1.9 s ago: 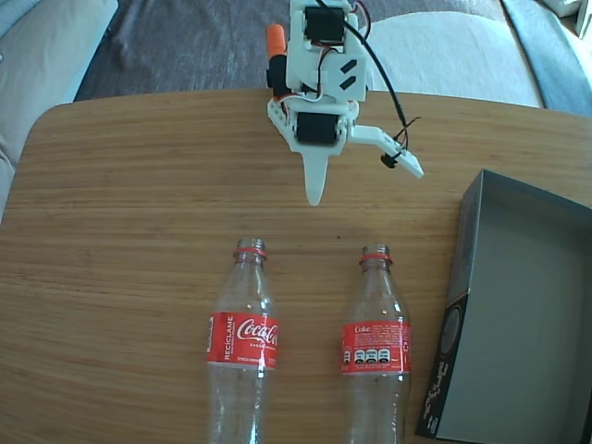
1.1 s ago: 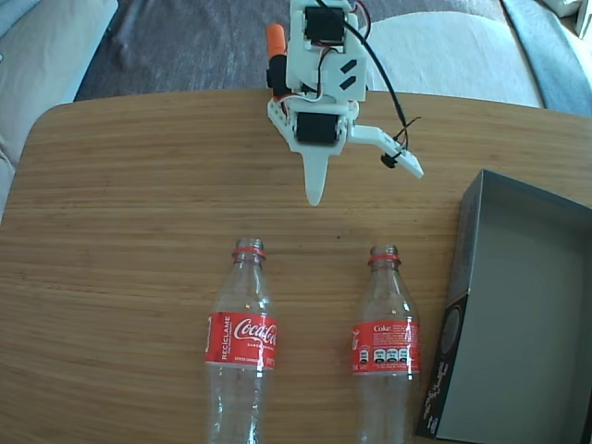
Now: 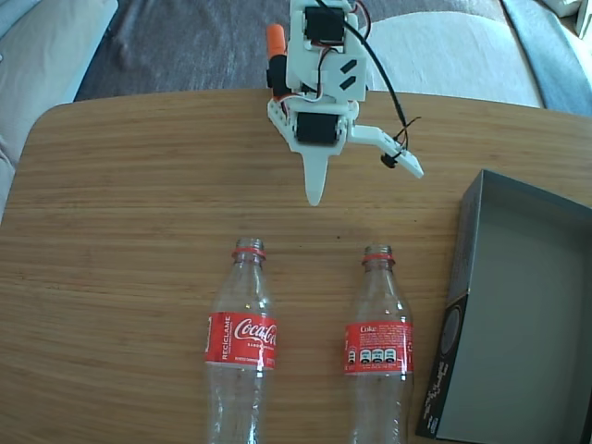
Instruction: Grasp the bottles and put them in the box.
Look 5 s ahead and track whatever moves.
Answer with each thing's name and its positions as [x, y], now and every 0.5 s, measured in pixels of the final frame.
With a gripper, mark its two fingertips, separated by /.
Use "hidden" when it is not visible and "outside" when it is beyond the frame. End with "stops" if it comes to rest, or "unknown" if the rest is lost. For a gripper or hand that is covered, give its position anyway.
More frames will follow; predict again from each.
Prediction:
gripper: [317, 202]/[317, 202] [317, 202]/[317, 202] [317, 200]/[317, 201] [323, 197]/[323, 199] [342, 219]/[349, 241] [365, 224]/[393, 244] [413, 213]/[463, 231] [410, 224]/[457, 243] [396, 234]/[446, 248] [379, 249]/[428, 260] [374, 256]/[421, 266]

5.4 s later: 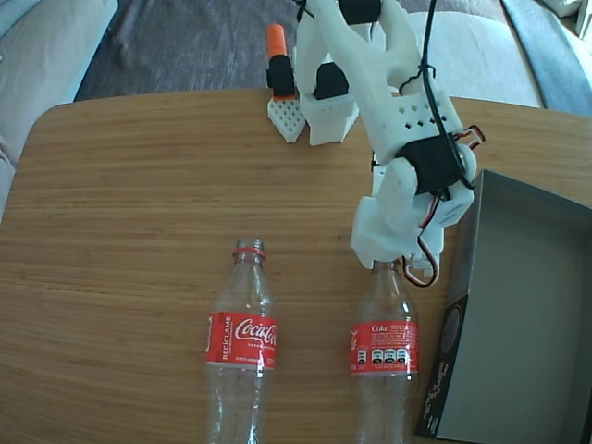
clear Coca-Cola bottle: [384, 365] [386, 365] [393, 365] [389, 365] [384, 365] [365, 366] [334, 381] [353, 385] [416, 358] [500, 311] [556, 278]
gripper: [372, 267]/[419, 274] [367, 272]/[413, 280] [365, 273]/[410, 281] [362, 272]/[405, 280] [361, 272]/[384, 276] [355, 272]/[377, 276] [335, 271]/[358, 279] [360, 265]/[384, 277] [439, 236]/[465, 248] [495, 193]/[520, 200] [513, 163]/[535, 167]

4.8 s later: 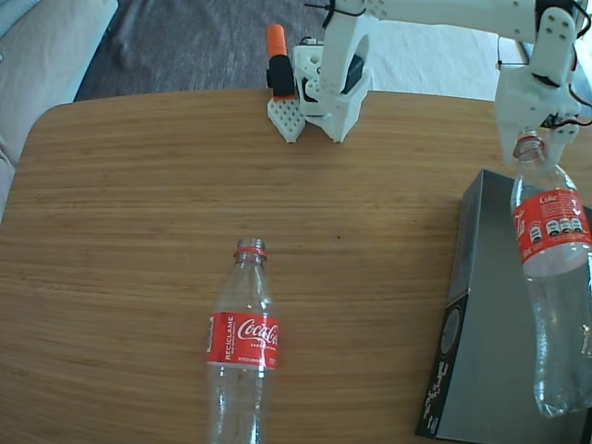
clear Coca-Cola bottle: [558, 279] [554, 274] [549, 273] [543, 286] [540, 298] [530, 312] [509, 326] [511, 328] [495, 321] [504, 325] [502, 323]
gripper: [513, 167]/[536, 171] [513, 157]/[535, 163] [520, 166]/[542, 172] [516, 193]/[538, 202] [526, 191]/[547, 199] [526, 199]/[546, 207] [522, 200]/[561, 216] [505, 227]/[551, 254] [436, 232]/[491, 265] [351, 220]/[409, 249] [271, 230]/[331, 257]

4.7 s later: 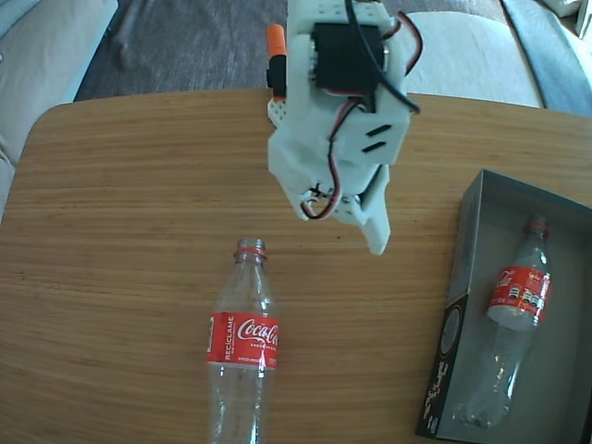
clear Coca-Cola bottle: [509, 327] [497, 321] [503, 324] [509, 327] [509, 327] [509, 327] [504, 325] stops
clear Coca-Cola bottle: [241, 359] [241, 359] [240, 359] [240, 359] [242, 359] [242, 359] [240, 359] [223, 365] [204, 372] [190, 379] [300, 382]
gripper: [313, 222]/[371, 252] [245, 236]/[304, 260] [229, 256]/[289, 270] [225, 250]/[285, 265] [232, 254]/[288, 267] [223, 269]/[279, 277] [232, 263]/[286, 268] [232, 273]/[285, 279] [232, 272]/[251, 276] [232, 278]/[251, 287] [314, 282]/[333, 299]

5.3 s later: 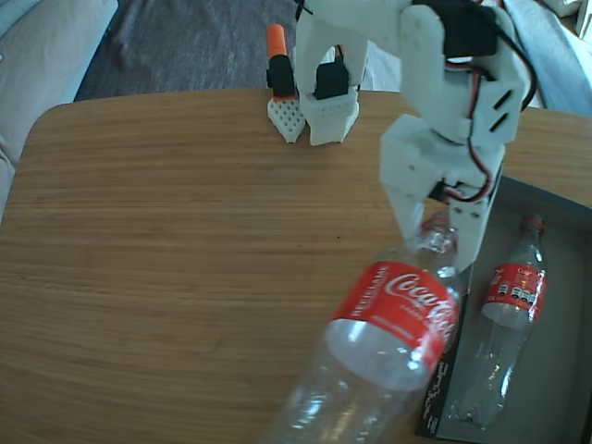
clear Coca-Cola bottle: [504, 325] [503, 324] [502, 324] [502, 324] [503, 325] [502, 324] [503, 325] [503, 325] [503, 325] [501, 324] [492, 319]
clear Coca-Cola bottle: [362, 383] [441, 351] [521, 320] [580, 298] [560, 316] [580, 314] [586, 321] [583, 327] [580, 334] [573, 340] [555, 344]
gripper: [418, 257]/[443, 268] [526, 186]/[548, 187] [543, 168]/[562, 168] [557, 198]/[574, 199] [541, 215]/[558, 217] [563, 212]/[579, 212] [567, 219]/[583, 219] [567, 236]/[583, 237] [566, 242]/[582, 243] [566, 243]/[582, 244] [567, 241]/outside

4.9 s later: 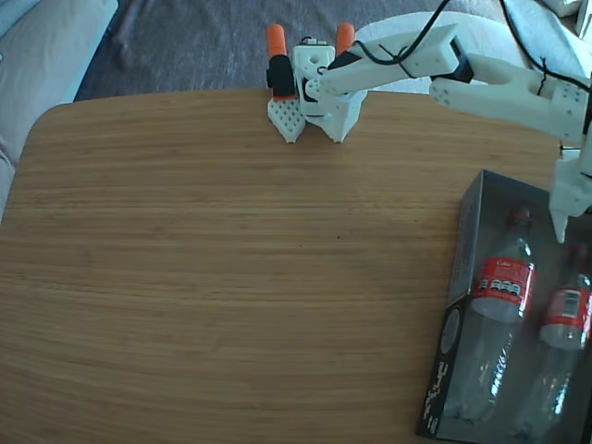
clear Coca-Cola bottle: [558, 346] [540, 334] [545, 335] stops
gripper: [567, 241]/outside [542, 279]/[578, 295] [486, 309]/[510, 329] [426, 318]/[426, 318] [358, 322]/[358, 323] [348, 292]/[349, 292] [336, 278]/[336, 278] [327, 265]/[327, 265] [319, 243]/[319, 243] [322, 251]/[322, 251] [315, 241]/[315, 241]

